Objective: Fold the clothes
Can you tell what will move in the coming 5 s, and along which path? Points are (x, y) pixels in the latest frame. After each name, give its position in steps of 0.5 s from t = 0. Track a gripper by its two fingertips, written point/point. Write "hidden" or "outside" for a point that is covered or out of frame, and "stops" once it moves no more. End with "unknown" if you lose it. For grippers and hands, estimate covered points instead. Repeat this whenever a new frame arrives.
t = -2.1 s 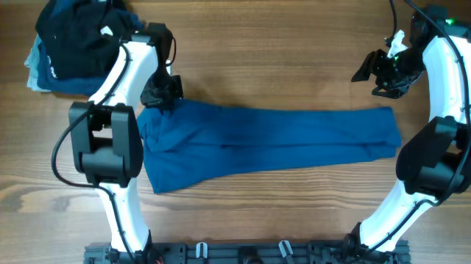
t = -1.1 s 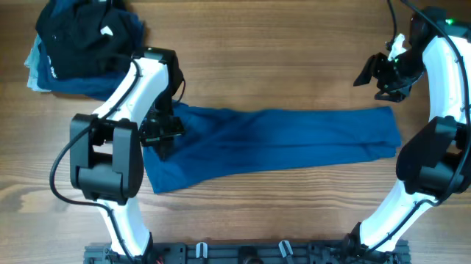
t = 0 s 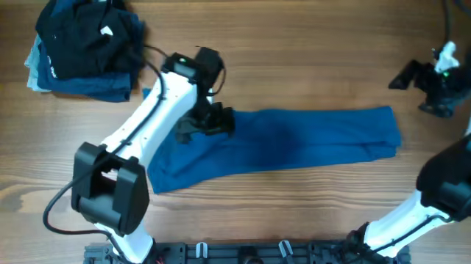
blue shirt: (259, 142) (259, 142) (258, 142) (260, 141) (265, 141) (269, 141) stops
robot's left gripper: (191, 143)/(227, 136) (204, 140)/(240, 134) stops
robot's right gripper: (389, 85)/(417, 105) (380, 120)/(402, 141) (370, 130)/(389, 150) (389, 127)/(390, 128) (383, 113)/(383, 113) (332, 120)/(354, 124) (352, 92)/(379, 100) (334, 123)/(334, 123) (337, 103)/(353, 110) (359, 110)/(386, 126) (349, 121)/(373, 135)

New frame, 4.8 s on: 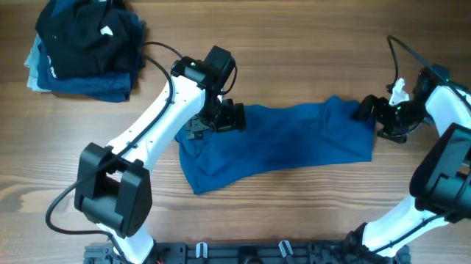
blue shirt: (271, 141) (275, 139) (280, 136) (269, 139) (259, 142) (250, 142) stops
robot's left gripper: (205, 138)/(241, 131) (205, 138)/(241, 131) (206, 137)/(241, 131) (205, 138)/(241, 132) (205, 138)/(241, 132) (205, 138)/(241, 132) (204, 139)/(240, 133) (172, 129)/(208, 115) (169, 129)/(205, 115) stops
robot's right gripper: (352, 117)/(377, 133) (347, 125)/(356, 132) (365, 116)/(367, 117) (324, 122)/(327, 122) (317, 124)/(320, 124) (274, 119)/(280, 119) (262, 122)/(286, 123) (274, 131)/(274, 131) (246, 143)/(247, 143) (252, 114)/(255, 114) (245, 122)/(255, 125)

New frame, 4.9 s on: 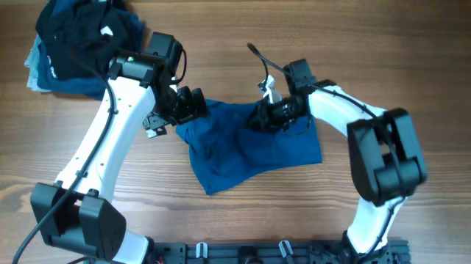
blue shirt: (248, 141) (247, 140) (247, 140) (247, 140) (248, 141) (246, 143) (240, 149) (236, 153) (236, 153) (234, 154) (231, 155)
robot's left gripper: (168, 132)/(204, 118) (176, 140)/(209, 129) (156, 116)/(187, 108) (169, 122)/(197, 118) (183, 135)/(188, 134) (184, 144)/(184, 144) (173, 158)/(179, 155) (153, 162)/(184, 147) (158, 156)/(188, 143) (177, 150)/(204, 141) (199, 161)/(200, 161)
robot's right gripper: (243, 127)/(247, 128) (270, 99)/(301, 100) (278, 105)/(310, 105) stops

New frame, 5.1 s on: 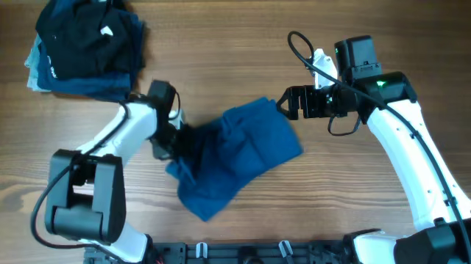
blue shirt: (230, 155) (189, 119) (201, 120) (213, 120) (219, 120) (217, 117) (217, 117) (217, 113) (215, 112) (212, 115) (212, 117)
robot's left gripper: (190, 159)/(191, 159) (156, 107)/(157, 107) (189, 85)/(193, 83) (226, 84)/(228, 83) (237, 101)/(249, 97) (207, 84)/(242, 71) (190, 116)/(203, 110) (213, 105)/(213, 105) (197, 104)/(197, 104) (204, 127)/(204, 127) (221, 120)/(222, 120)
robot's right gripper: (278, 107)/(310, 104) (278, 107)/(310, 104) (276, 108)/(307, 108) (274, 104)/(305, 106) (274, 104)/(305, 105) (272, 103)/(301, 105) (259, 94)/(283, 97) stops

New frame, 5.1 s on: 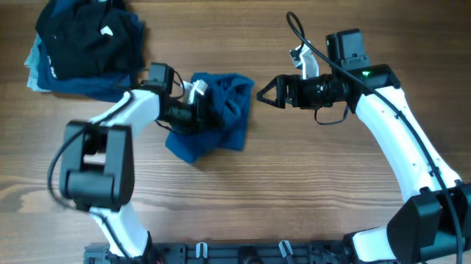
blue shirt: (212, 117) (211, 117) (211, 117) (211, 117) (211, 117) (212, 117) (212, 116) (219, 118) (229, 121) (239, 124) (241, 124)
robot's left gripper: (222, 125)/(223, 124) (226, 120)/(226, 120) (226, 73)/(228, 72) (230, 86)/(231, 85) (222, 104)/(224, 102) (223, 121)/(228, 117) (201, 86)/(218, 87) (160, 96)/(180, 86) (195, 105)/(213, 100) (215, 121)/(231, 114) (208, 113)/(225, 108)
robot's right gripper: (259, 97)/(283, 99) (258, 98)/(281, 99) (257, 95)/(280, 95) (258, 98)/(281, 99) (258, 100)/(281, 100) (258, 99)/(281, 100) (264, 94)/(287, 96) (277, 98)/(301, 102) (277, 98)/(301, 102) (277, 98)/(301, 102) (284, 90)/(309, 94)

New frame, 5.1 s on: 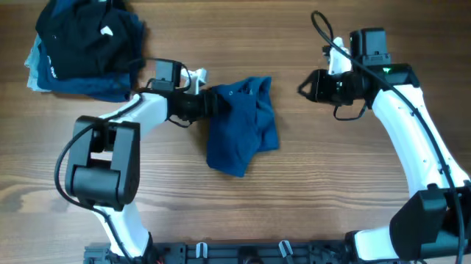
blue shirt: (241, 124) (241, 124) (242, 125) (214, 96) (186, 66) (158, 37) (85, 37) (75, 34) (75, 34) (80, 35) (81, 35)
robot's left gripper: (213, 112)/(230, 108) (216, 113)/(234, 108) (221, 115)/(241, 111) (234, 114)/(235, 114) (213, 77)/(215, 77) (149, 20)/(152, 20) (57, 15)/(60, 13) (33, 38)/(57, 17) outside/(1, 8) (47, 22)/(49, 20) outside
robot's right gripper: (299, 90)/(311, 92) (285, 113)/(285, 113) (266, 115)/(266, 115) (265, 115)/(265, 115) (270, 121)/(273, 122) (274, 126)/(276, 127) (276, 132)/(278, 133) (277, 136)/(279, 137) stops

